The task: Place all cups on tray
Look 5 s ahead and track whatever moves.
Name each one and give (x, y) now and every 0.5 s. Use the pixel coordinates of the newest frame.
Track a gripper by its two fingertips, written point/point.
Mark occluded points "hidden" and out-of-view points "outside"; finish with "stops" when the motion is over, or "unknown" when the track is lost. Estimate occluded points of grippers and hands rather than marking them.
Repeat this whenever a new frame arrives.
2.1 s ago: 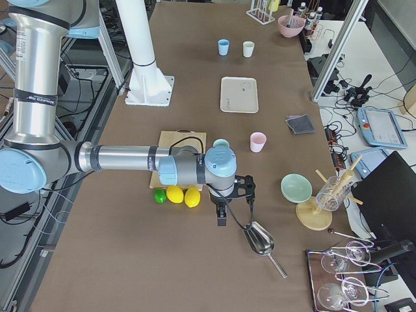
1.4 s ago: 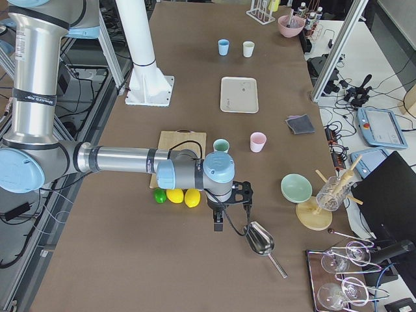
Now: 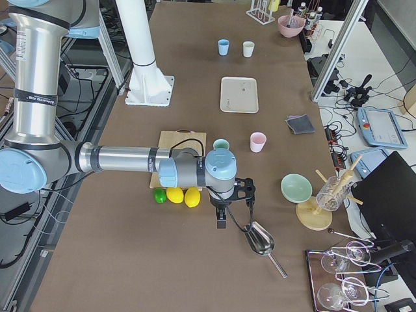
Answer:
green cup: (221, 150) (221, 150) (221, 150) (221, 150) (221, 150) (221, 150) (221, 150) (221, 150) (221, 150) (223, 136) (226, 121)
robot's left gripper: outside/(234, 0) outside/(234, 0) outside/(236, 0) outside outside outside/(244, 2) outside/(244, 2) outside/(245, 2) outside/(245, 2) outside/(245, 2) (245, 8)/(244, 12)
robot's right gripper: (221, 200)/(222, 223) (223, 198)/(224, 221) (223, 197)/(224, 220) (232, 186)/(233, 208) (236, 169)/(238, 190) (233, 146)/(234, 164) (226, 143)/(227, 160) (220, 145)/(221, 161) (219, 150)/(220, 160) (220, 146)/(220, 146) (228, 115)/(228, 116)

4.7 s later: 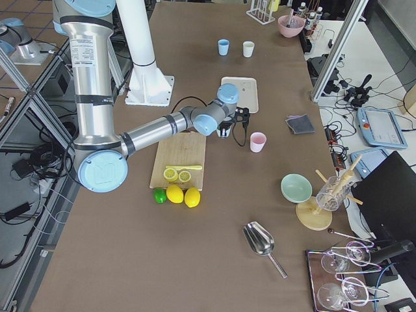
green cup: (224, 128) (228, 116) (232, 103) (236, 91) (237, 91) (237, 93) (235, 95) (234, 97) stops
blue cup: (224, 47) (224, 47) (224, 47) (224, 47) (224, 47) (225, 47) (231, 47) (237, 46) (242, 46) hidden hidden
robot's left gripper: outside/(245, 3) (242, 16)/(242, 20) (232, 31)/(231, 35) (227, 37)/(225, 40) (225, 41)/(223, 44) (224, 44)/(223, 46) (229, 43)/(229, 43) (238, 43)/(238, 43) (240, 46)/(240, 46) (238, 57)/(238, 57) (233, 70)/(233, 70)
robot's right gripper: (222, 134)/(222, 135) (231, 106)/(231, 106) (234, 94)/(234, 95) (236, 93)/(236, 93) (236, 93)/(236, 93) (237, 94)/(237, 95) (237, 95)/(237, 95) (233, 96)/(233, 97) (232, 95)/(232, 99) (244, 85)/(242, 97) (259, 97)/(257, 111)

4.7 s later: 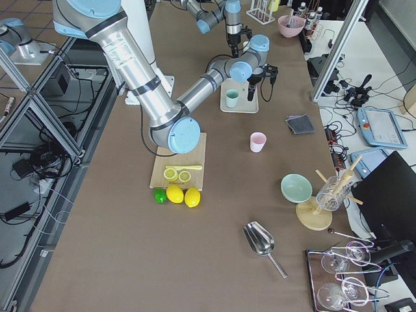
pink cup: (258, 142) (258, 142) (258, 142) (258, 142) (258, 142) (258, 141) (256, 137) (257, 124) (258, 108) (259, 95) (258, 95)
robot's left gripper: (235, 64)/(235, 64) (230, 73)/(230, 73) (228, 76)/(228, 77) (237, 63)/(239, 69) (248, 50)/(249, 56) (254, 41)/(255, 47) (260, 32)/(260, 38) (265, 25)/(264, 31) (264, 27)/(262, 34) (255, 38)/(254, 43) (252, 39)/(250, 45)
robot's right gripper: (252, 87)/(249, 100) (262, 103)/(261, 117) (265, 113)/(263, 127) (263, 121)/(263, 135) (256, 134)/(256, 148) (253, 141)/(252, 153) (254, 142)/(254, 143) (261, 123)/(261, 123) (259, 106)/(259, 106) (257, 98)/(257, 98) (257, 96)/(257, 96)

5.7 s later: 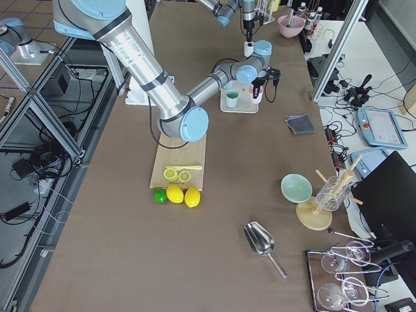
cream cup: (249, 49) (253, 49) (258, 49) (260, 52) (254, 62) (248, 72) (242, 81) stops
robot's left gripper: (249, 46)/(249, 47) (254, 42)/(254, 42) (260, 42)/(260, 42) (259, 49)/(259, 50) (254, 63)/(254, 63) (246, 74)/(246, 74) (244, 76)/(244, 77) (262, 51)/(261, 58) (270, 30)/(268, 37) (266, 11)/(264, 18) outside/(249, 1)
robot's right gripper: (255, 97)/(255, 98) (252, 98)/(252, 98) (248, 101)/(248, 101) (251, 96)/(250, 103) (265, 92)/(263, 105) (273, 104)/(272, 118) (276, 109)/(276, 124) (275, 117)/(276, 133) (272, 132)/(273, 148) (263, 164)/(267, 182) (233, 195)/(238, 216)

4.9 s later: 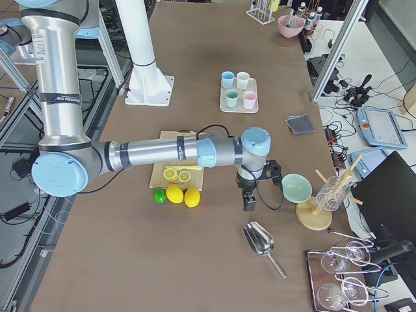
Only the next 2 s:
robot's left gripper: outside/(253, 5) outside outside stops
robot's right gripper: (240, 189)/(245, 209) (228, 200)/(231, 223) (232, 200)/(235, 222) (234, 200)/(236, 222) (235, 199)/(238, 221)

